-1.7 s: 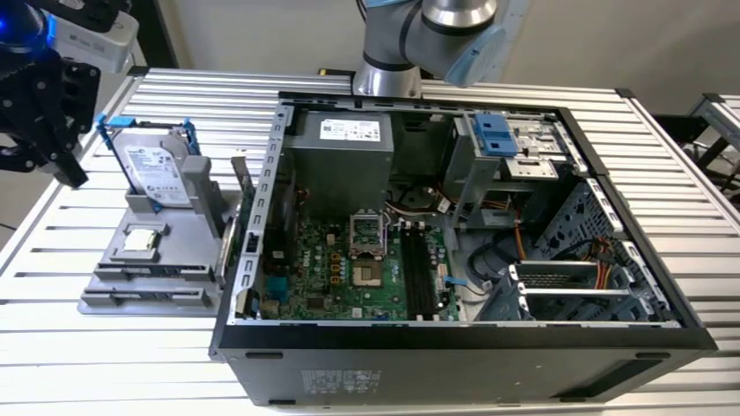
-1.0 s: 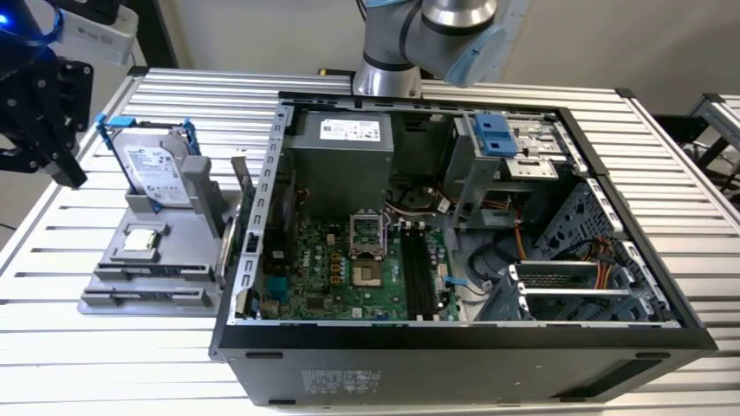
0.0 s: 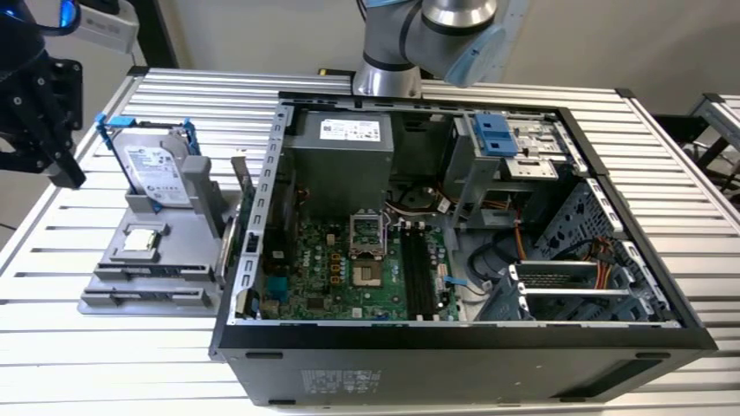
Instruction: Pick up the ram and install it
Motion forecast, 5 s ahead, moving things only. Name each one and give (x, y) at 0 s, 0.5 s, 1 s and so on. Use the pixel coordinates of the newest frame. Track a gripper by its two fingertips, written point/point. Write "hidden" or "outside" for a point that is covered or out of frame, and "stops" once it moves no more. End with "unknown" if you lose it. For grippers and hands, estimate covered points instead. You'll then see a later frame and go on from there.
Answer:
gripper: (74, 184)/(74, 184) (74, 185)/(74, 185) (76, 185)/(76, 185) (76, 185)/(76, 185) (81, 185)/(81, 185) (79, 183)/(79, 183) (73, 183)/(73, 183) (73, 183)/(73, 183) (83, 141)/(46, 211) stops

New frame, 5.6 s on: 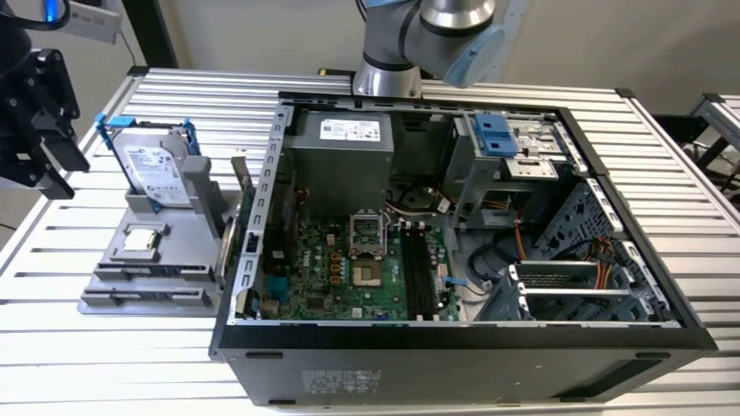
gripper: (83, 142)/(46, 211) (84, 147)/(48, 216) (84, 153)/(48, 222) (86, 159)/(51, 228) (90, 166)/(56, 234) (94, 172)/(61, 240) (96, 178)/(64, 246) (98, 185)/(68, 253) (101, 192)/(71, 259) (103, 199)/(74, 266) (105, 206)/(76, 273)

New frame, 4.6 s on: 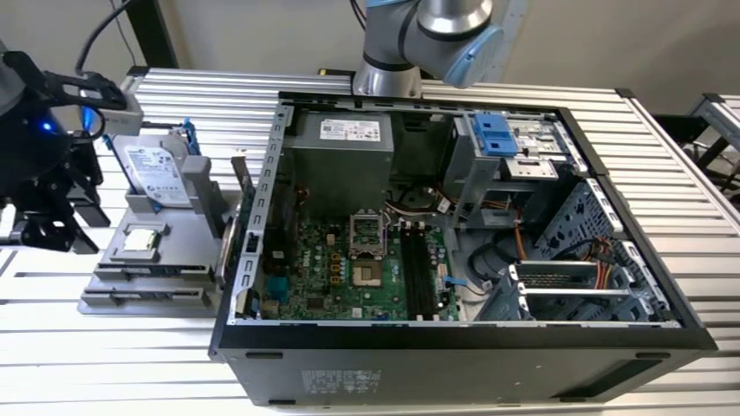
gripper: (103, 200)/(74, 268) (105, 207)/(77, 274) (108, 213)/(80, 280) (111, 219)/(84, 285) (114, 224)/(88, 290) (118, 229)/(93, 295) (122, 234)/(98, 299) (125, 239)/(101, 304) (127, 245)/(104, 311) (131, 250)/(109, 315) (134, 254)/(113, 318)

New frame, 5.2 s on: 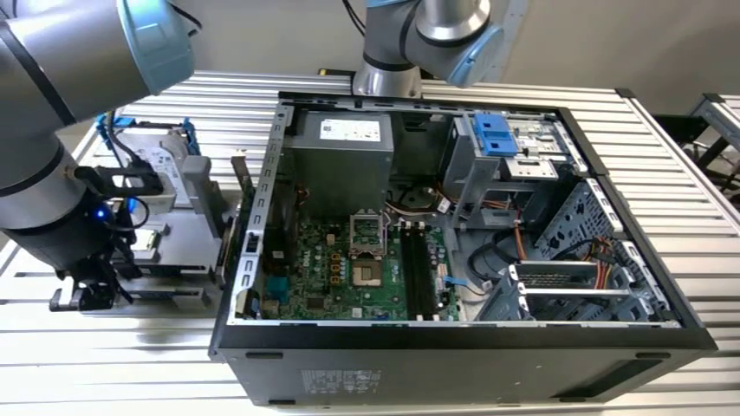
gripper: (135, 255)/(113, 320) (137, 258)/(116, 323) (138, 260)/(117, 324) (138, 260)/(117, 324) (138, 259)/(117, 323) (137, 259)/(116, 323) (137, 258)/(116, 323) (137, 258)/(116, 323) (137, 258)/(116, 323) (132, 289)/(129, 297) (131, 293)/(131, 293)

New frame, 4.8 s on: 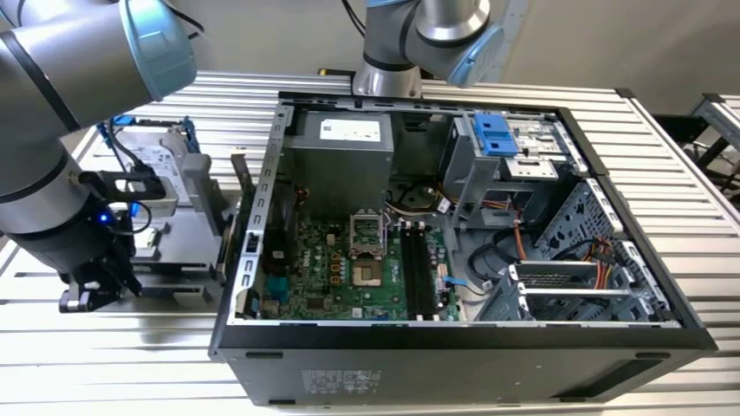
RAM stick: (146, 292) (146, 292) (145, 292) (144, 290) (143, 288) (140, 284) (138, 281) (135, 278) (132, 274) (129, 272) (126, 267)
gripper: (131, 293)/(131, 293) (131, 293)/(131, 293) (131, 293)/(131, 293) (131, 293)/(131, 293) (128, 290)/(128, 290) (125, 286)/(125, 286) (122, 283)/(122, 283) (120, 279)/(120, 279) (117, 276)/(117, 276) (115, 273)/(115, 273) (111, 268)/(111, 268)

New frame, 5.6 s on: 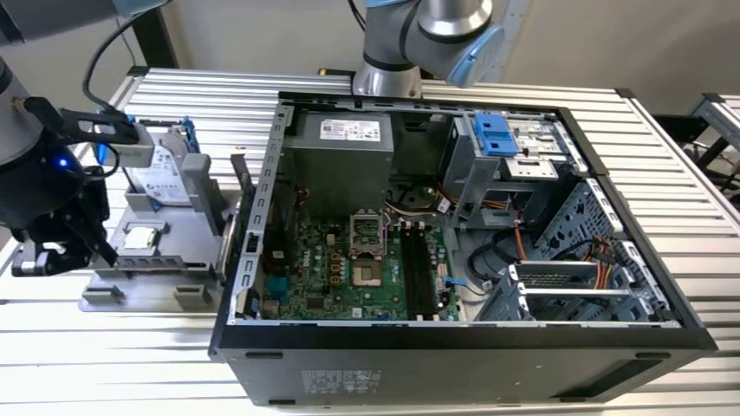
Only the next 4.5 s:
RAM stick: (123, 262) (119, 257) (115, 252) (111, 247) (107, 242) (103, 237) (100, 231) (96, 226) (92, 221) (88, 217)
gripper: (107, 263)/(107, 263) (103, 258)/(103, 258) (99, 253)/(99, 253) (94, 248)/(94, 248) (91, 243)/(91, 243) (86, 238)/(86, 238) (81, 231)/(81, 231) (76, 226)/(76, 226) (73, 221)/(73, 221) (70, 217)/(70, 217)

